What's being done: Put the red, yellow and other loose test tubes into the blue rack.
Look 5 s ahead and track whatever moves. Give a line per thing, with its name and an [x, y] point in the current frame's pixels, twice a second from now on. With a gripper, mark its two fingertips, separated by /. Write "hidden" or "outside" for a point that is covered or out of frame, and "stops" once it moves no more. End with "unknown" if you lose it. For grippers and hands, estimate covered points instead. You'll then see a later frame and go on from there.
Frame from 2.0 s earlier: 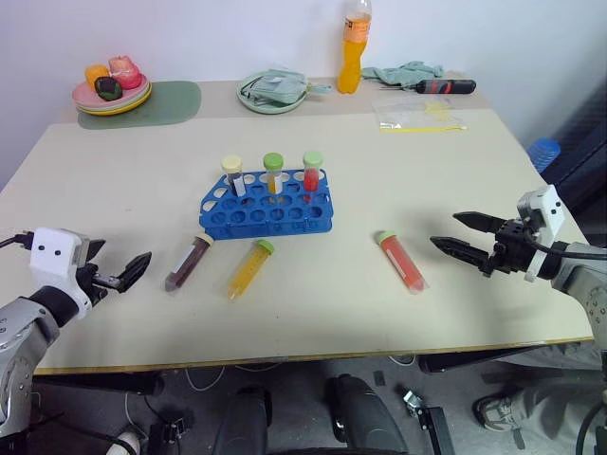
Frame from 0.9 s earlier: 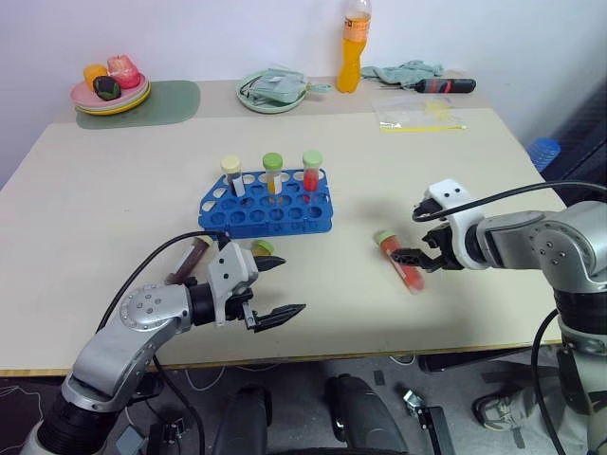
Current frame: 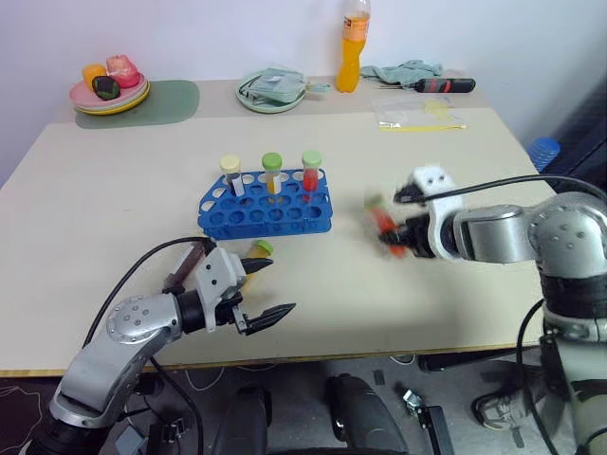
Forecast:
red test tube with light green cap: [386, 226] [319, 166] [316, 173] [313, 180] [315, 192] [314, 198] [316, 201] [322, 200] stops
yellow test tube with green cap: [249, 269] [249, 269] [249, 269] [249, 269] [249, 269] [247, 270] [249, 269] [253, 250] [253, 201] [274, 164] [290, 185]
left gripper: [274, 261]/[296, 304] [225, 224]/[257, 251] [223, 222]/[256, 249] [221, 219]/[254, 247] [220, 222]/[254, 248] [228, 248]/[259, 266] [231, 270]/[268, 285] [243, 251]/[263, 262] [245, 205]/[260, 218] [264, 163]/[284, 167] [282, 184]/[299, 189]
right gripper: [396, 227]/[378, 237] [328, 168]/[305, 173] [325, 176]/[304, 181] [322, 184]/[302, 190] [327, 189]/[303, 200] [344, 200]/[326, 232] [337, 219]/[327, 265] [335, 220]/[323, 266] [332, 219]/[319, 266] [336, 219]/[319, 261] [342, 223]/[325, 263]

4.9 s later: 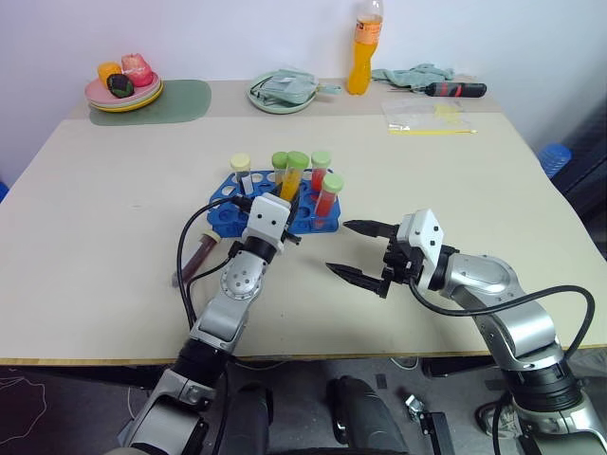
yellow test tube with green cap: [290, 185] [290, 185] [289, 185] [287, 190] [281, 203] [283, 203] [276, 203] [274, 203] [282, 203] stops
dark brown test tube with cream cap: [195, 259] [195, 259] [195, 259] [195, 259] [195, 259] [194, 259] [189, 262] [190, 267] [229, 200] [237, 178] [243, 186]
left gripper: [282, 184]/[299, 189] [281, 183]/[299, 188] [281, 183]/[300, 188] [278, 188]/[300, 194] [256, 193]/[299, 207] [193, 199]/[234, 218] [180, 248]/[213, 259] [182, 262]/[203, 270] [221, 190]/[242, 201] [227, 167]/[250, 172] [234, 180]/[255, 183]
right gripper: [342, 224]/[325, 264] [342, 222]/[324, 263] [341, 221]/[323, 262] [340, 219]/[322, 260] [338, 217]/[319, 258] [335, 218]/[318, 259] [329, 221]/[312, 263] [328, 222]/[310, 264] [324, 222]/[308, 264] stops

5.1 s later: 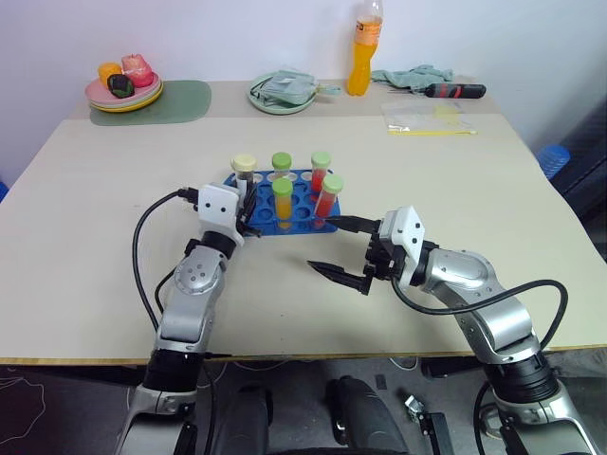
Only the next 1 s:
dark brown test tube with cream cap: [245, 188] [249, 193] [242, 206]
left gripper: [235, 183]/[256, 187] [238, 188]/[259, 192] [196, 209]/[233, 227]
right gripper: [323, 219]/[306, 261] [323, 219]/[306, 261] [365, 206]/[348, 246]

